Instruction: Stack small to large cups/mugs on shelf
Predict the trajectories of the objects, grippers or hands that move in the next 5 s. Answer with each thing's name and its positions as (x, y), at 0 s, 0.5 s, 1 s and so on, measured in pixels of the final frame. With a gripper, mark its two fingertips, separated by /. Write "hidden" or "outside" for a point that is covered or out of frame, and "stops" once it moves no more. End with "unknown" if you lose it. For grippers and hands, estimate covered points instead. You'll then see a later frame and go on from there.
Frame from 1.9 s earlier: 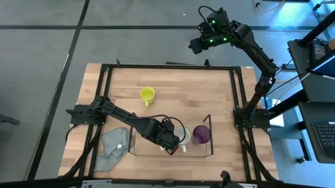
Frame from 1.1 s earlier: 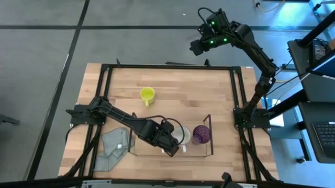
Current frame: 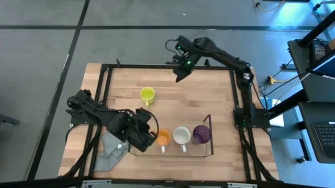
robot's left gripper: (147, 124)/(148, 125) (144, 121)/(144, 122) (153, 112)/(153, 112) (161, 103)/(161, 104) (154, 100)/(155, 101) (153, 101)/(153, 102) (143, 93)/(144, 94) (137, 81)/(138, 82) (138, 81)/(139, 83) (142, 85)/(144, 88) (147, 87)/(148, 90)
robot's right gripper: (176, 82)/(176, 82) (188, 77)/(188, 76) (227, 78)/(227, 77) (223, 115)/(221, 113) (229, 98)/(228, 96) (229, 107)/(228, 106) (217, 104)/(216, 103) (218, 97)/(217, 96) (218, 97)/(217, 96) (219, 97)/(218, 96) (223, 97)/(221, 96)

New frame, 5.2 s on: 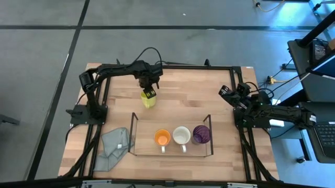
yellow-green mug: (149, 99) (149, 99) (149, 99) (148, 99) (145, 104) (143, 115) (143, 127) (144, 135) (145, 138) stops
robot's left gripper: (147, 89)/(148, 92) (146, 90)/(147, 92) (147, 91)/(147, 91) (146, 92)/(146, 92) (144, 94)/(144, 94) (142, 106)/(142, 106) (143, 118)/(143, 118) (142, 127)/(142, 127) (144, 128)/(144, 128) stops

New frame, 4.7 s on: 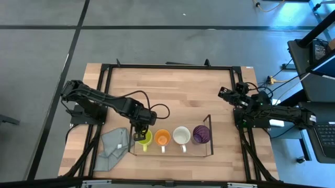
robot's left gripper: (144, 128)/(144, 129) (145, 126)/(145, 129) (157, 116)/(157, 119) (160, 108)/(160, 112) (168, 110)/(168, 114) (186, 111)/(185, 114) (144, 95)/(142, 99) (129, 102)/(127, 106) (129, 104)/(128, 107) (132, 99)/(132, 101) (133, 103)/(133, 105)
robot's right gripper: (223, 96)/(221, 95) (223, 96)/(221, 95) (223, 96)/(221, 95) (221, 96)/(220, 95) (232, 103)/(230, 102) (270, 119)/(268, 118) (290, 129)/(288, 128) (296, 136)/(294, 135) (280, 139)/(278, 138) (271, 139)/(269, 138) (272, 137)/(270, 137)

